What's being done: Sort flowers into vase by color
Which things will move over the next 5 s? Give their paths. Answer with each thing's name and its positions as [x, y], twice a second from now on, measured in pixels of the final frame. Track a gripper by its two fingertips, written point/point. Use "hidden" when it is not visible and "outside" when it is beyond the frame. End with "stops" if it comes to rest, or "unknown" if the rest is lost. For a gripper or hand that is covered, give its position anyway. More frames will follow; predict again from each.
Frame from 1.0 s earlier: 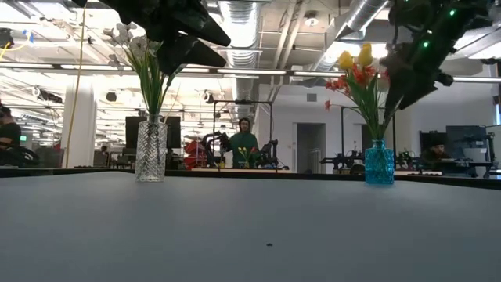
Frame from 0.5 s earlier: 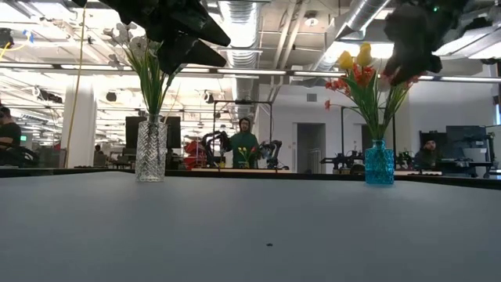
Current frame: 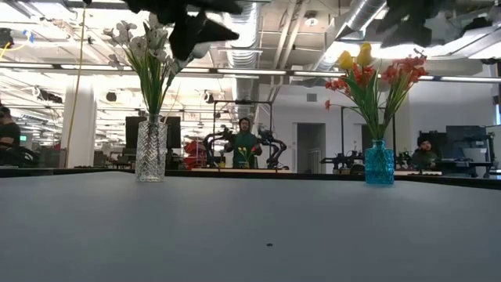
robot's left gripper: [237, 38]/[240, 16] outside outside [161, 26]/[155, 12] [161, 40]/[161, 40] [145, 57]/[145, 57] [147, 65]/[147, 65] [145, 70]/[145, 70] [145, 91]/[145, 91] [143, 73]/[143, 73] [122, 61]/[122, 61]
robot's right gripper: [377, 36]/[382, 52] outside/[372, 14] outside [360, 25]/[360, 26] [364, 47]/[364, 48] [375, 76]/[375, 77] [375, 81]/[375, 81] [377, 112]/[377, 113] [379, 120]/[379, 121] stops

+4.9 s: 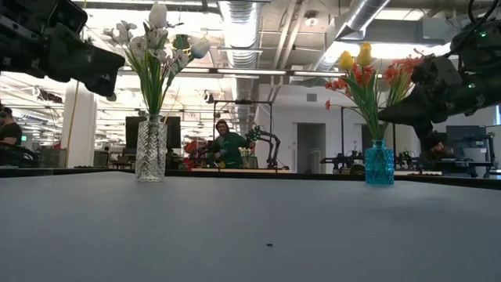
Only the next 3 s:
robot's left gripper: [121, 59]/[121, 59] [120, 75]/[120, 75] [120, 106]/[120, 106] stops

